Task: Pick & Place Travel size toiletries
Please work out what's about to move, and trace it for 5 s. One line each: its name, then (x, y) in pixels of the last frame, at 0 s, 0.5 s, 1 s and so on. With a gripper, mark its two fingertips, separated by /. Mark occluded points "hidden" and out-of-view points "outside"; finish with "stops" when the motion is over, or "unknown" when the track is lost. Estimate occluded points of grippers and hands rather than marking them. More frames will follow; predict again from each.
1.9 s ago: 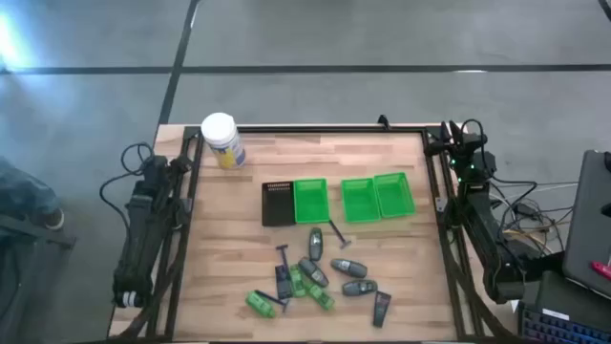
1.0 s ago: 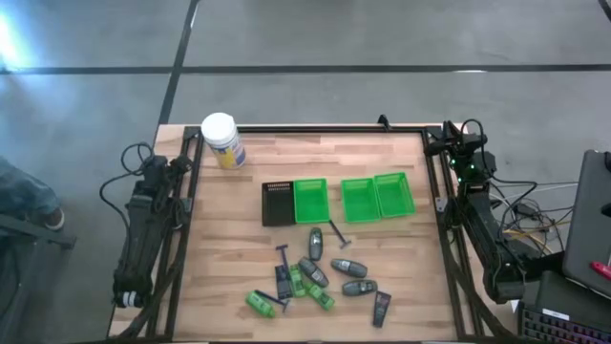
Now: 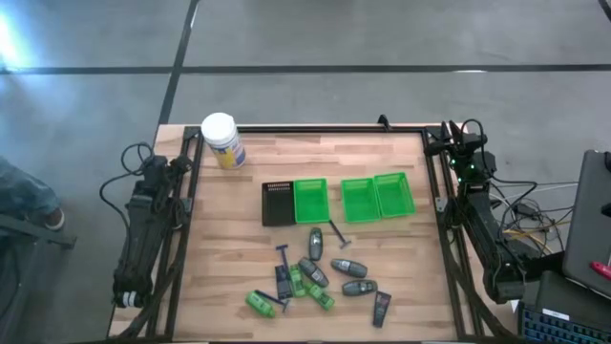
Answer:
robot's right gripper: (442, 122)/(448, 121) (429, 126)/(431, 127) (418, 135)/(416, 136) (422, 114)/(420, 114) (379, 173)/(383, 174) (376, 233)/(381, 231) (373, 271)/(377, 259) (360, 275)/(361, 256) (354, 276)/(358, 259) (353, 277)/(359, 258) (351, 275)/(354, 261)

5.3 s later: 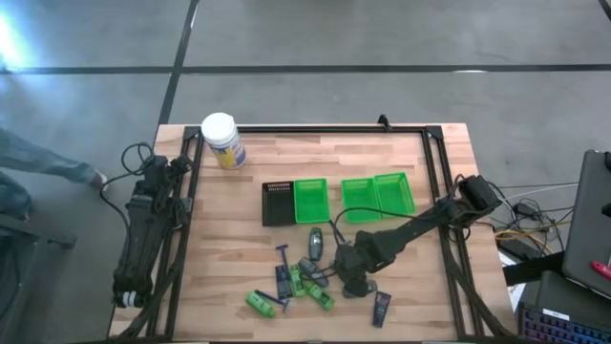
gray roll-on deodorant: (359, 289) (359, 289) (359, 289) (359, 289) (359, 289) (359, 289) hidden hidden hidden hidden (397, 204)
robot's right gripper: (351, 275)/(354, 263) (376, 238)/(387, 233) (393, 208)/(405, 210) (392, 199)/(404, 199) (384, 199)/(402, 196) (380, 249)/(382, 228) (370, 288)/(365, 264) (359, 305)/(355, 281) (357, 298)/(354, 278) (362, 284)/(362, 271) (384, 216)/(396, 214)

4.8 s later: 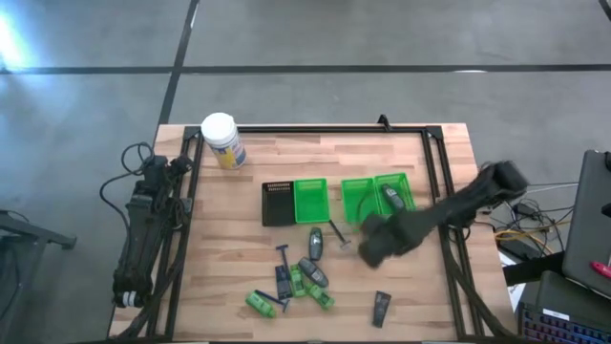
robot's right gripper: (375, 242)/(383, 233) (391, 193)/(403, 195) (381, 193)/(394, 193) (373, 188)/(392, 186) (363, 207)/(380, 203) (381, 247)/(400, 243) (386, 296)/(408, 293) (372, 325)/(393, 324) (366, 326)/(385, 326) (372, 322)/(383, 322) (376, 302)/(384, 302)

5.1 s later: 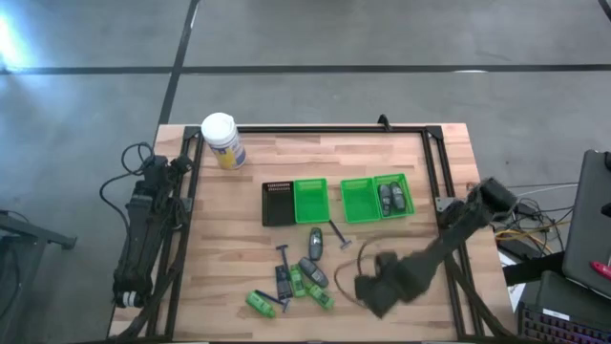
robot's left gripper: (173, 169)/(181, 163) (173, 169)/(181, 163) (173, 169)/(181, 163) (173, 169)/(181, 163) (173, 169)/(181, 163) (184, 154)/(187, 147) (201, 126)/(203, 129) (252, 181)/(255, 191) (247, 240)/(245, 254) (248, 266)/(242, 278) (257, 288)/(246, 302)
robot's right gripper: (377, 288)/(385, 288) (360, 214)/(367, 214) (360, 209)/(370, 207) (348, 202)/(364, 198) (346, 209)/(362, 204) (348, 211)/(362, 207) (349, 211)/(363, 206) (349, 211)/(365, 205) (350, 212)/(364, 205) (355, 225)/(369, 215) (366, 236)/(382, 221)

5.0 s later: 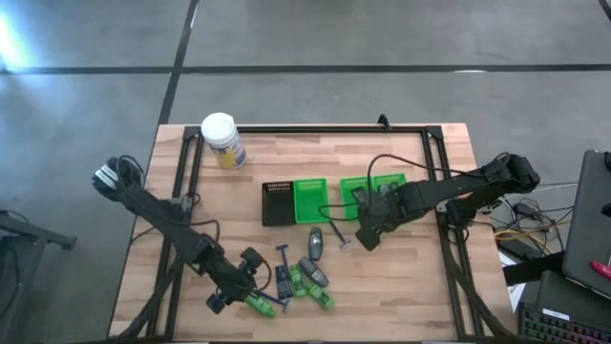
small green bottle: (260, 304) (260, 304) (260, 304) (260, 306) (269, 276) (276, 196) (278, 201) stops
robot's left gripper: (257, 288)/(246, 302) (268, 297)/(257, 311) (266, 299)/(256, 313) (257, 303)/(250, 313) (269, 274)/(271, 285) (278, 202)/(285, 199) (272, 201)/(282, 200) (275, 204)/(284, 205) (289, 263)/(286, 278) (302, 280)/(291, 289) (305, 281)/(293, 288)
robot's right gripper: (366, 236)/(382, 221) (377, 239)/(391, 221) (377, 239)/(390, 220) (377, 237)/(390, 218) (383, 224)/(399, 207) (385, 218)/(402, 204) (384, 216)/(401, 202) (385, 216)/(402, 201) (386, 220)/(402, 205) stops

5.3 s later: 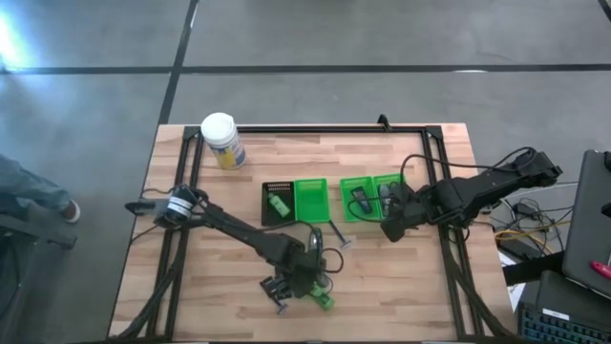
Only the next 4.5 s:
robot's left gripper: (306, 281)/(294, 288) (300, 275)/(295, 279) (297, 270)/(293, 273) (304, 270)/(289, 281) (300, 269)/(288, 279) (297, 270)/(290, 277) (291, 228)/(297, 237) (272, 198)/(281, 198) (278, 191)/(292, 198) (305, 268)/(297, 285)

